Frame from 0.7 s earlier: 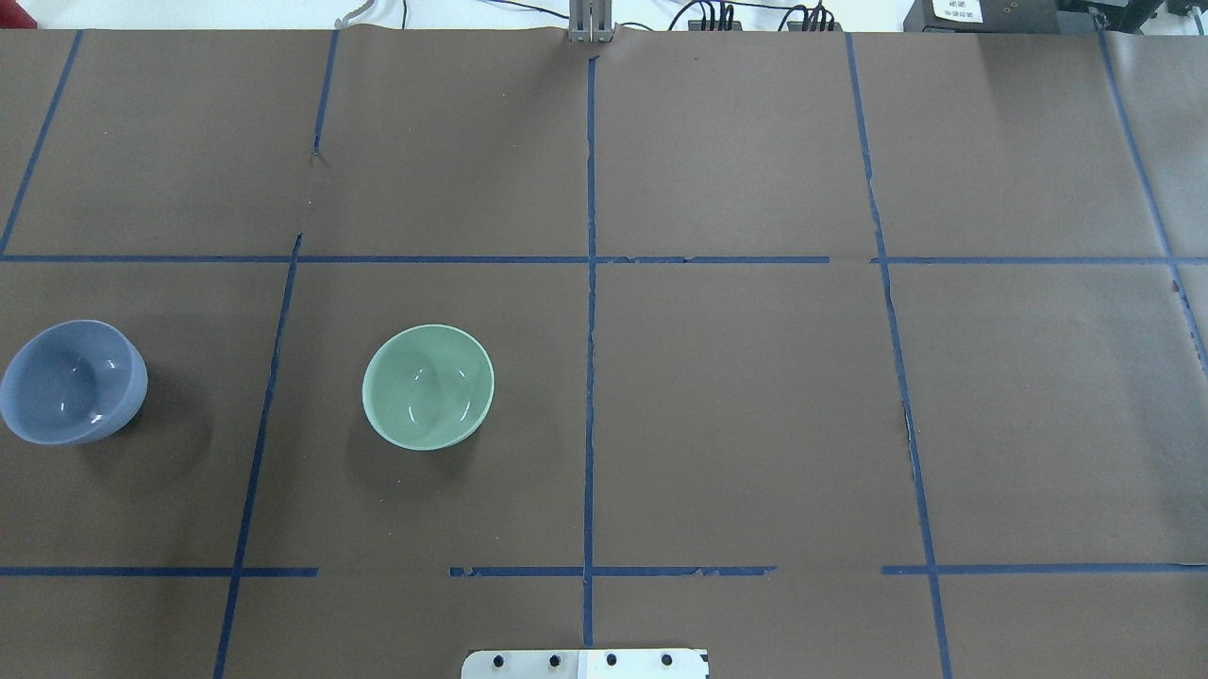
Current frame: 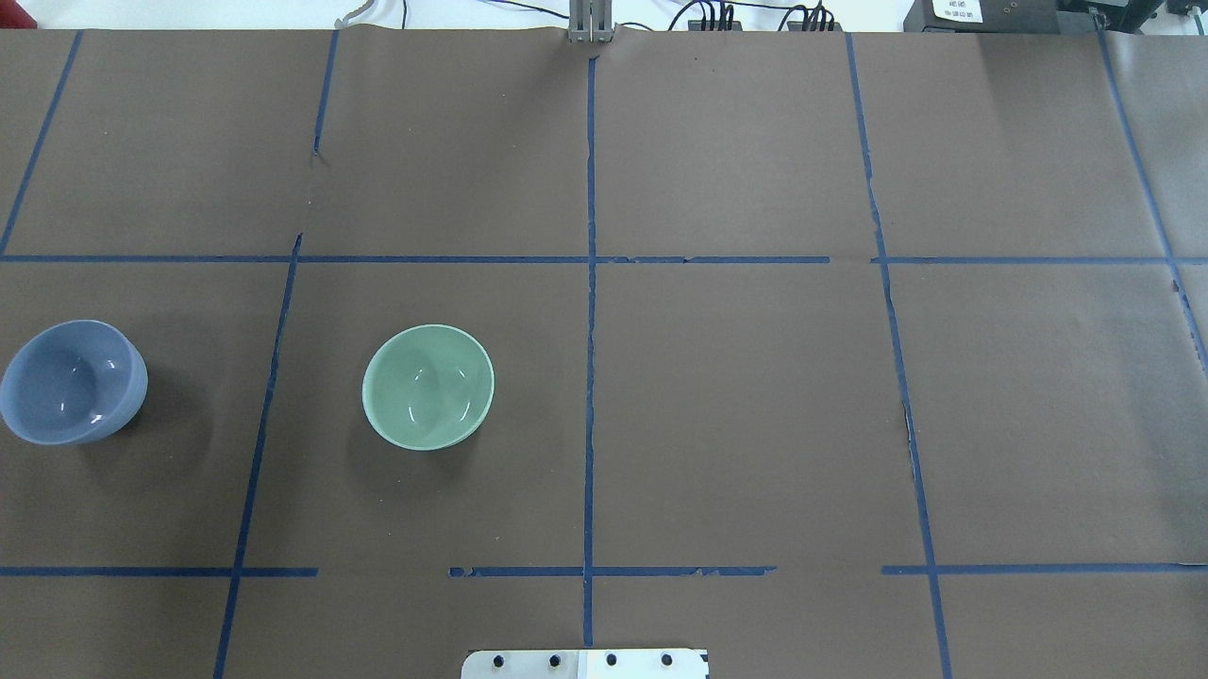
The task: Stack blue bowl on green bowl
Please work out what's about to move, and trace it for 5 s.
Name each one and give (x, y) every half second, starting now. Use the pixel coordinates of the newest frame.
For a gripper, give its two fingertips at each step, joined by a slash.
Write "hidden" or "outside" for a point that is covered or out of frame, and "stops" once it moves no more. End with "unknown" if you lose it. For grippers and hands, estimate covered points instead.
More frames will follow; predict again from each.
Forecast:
blue bowl: (74, 383) (74, 383) (74, 383) (74, 382) (87, 375) (103, 352) (212, 327) (326, 307) (405, 353) (422, 383) (425, 385)
black robot gripper: outside outside outside (49, 355)/(19, 359) (42, 366)/(26, 368) (49, 348)/(35, 350) (155, 336)/(142, 338) (268, 328)/(255, 330) (350, 373)/(338, 375) (370, 401)/(356, 404) (382, 395)/(351, 403)

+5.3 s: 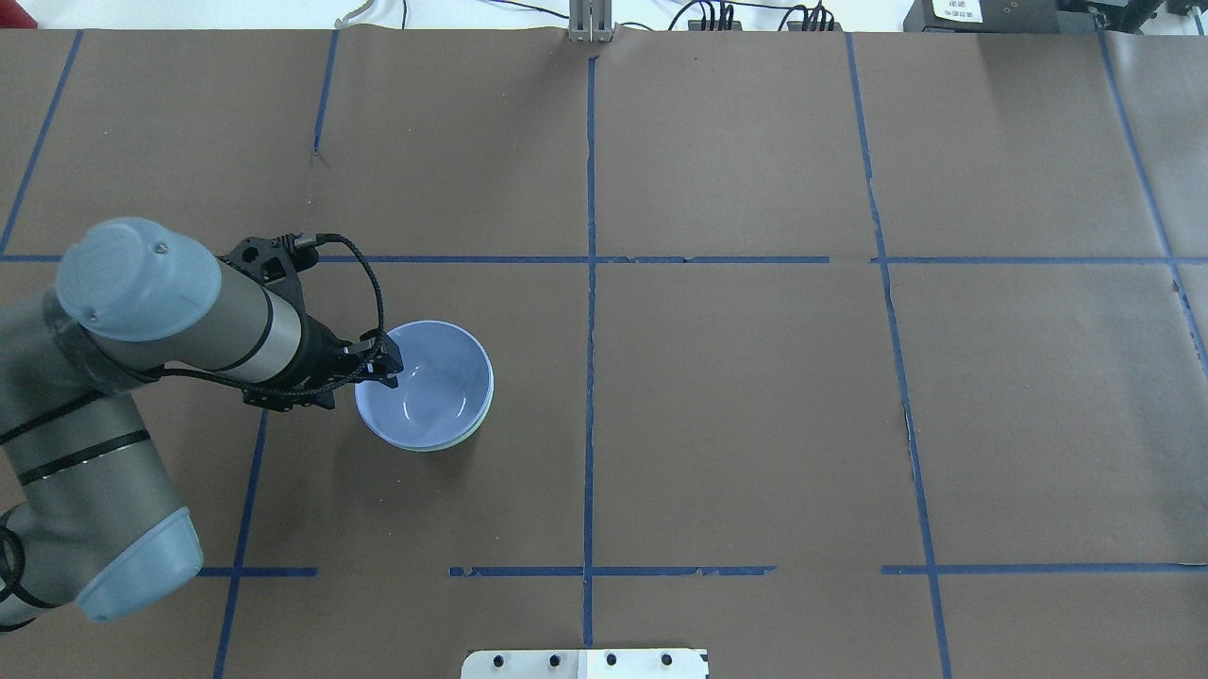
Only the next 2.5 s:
black robot gripper: (396, 381)/(334, 400) (184, 310)/(127, 304) outside outside outside outside

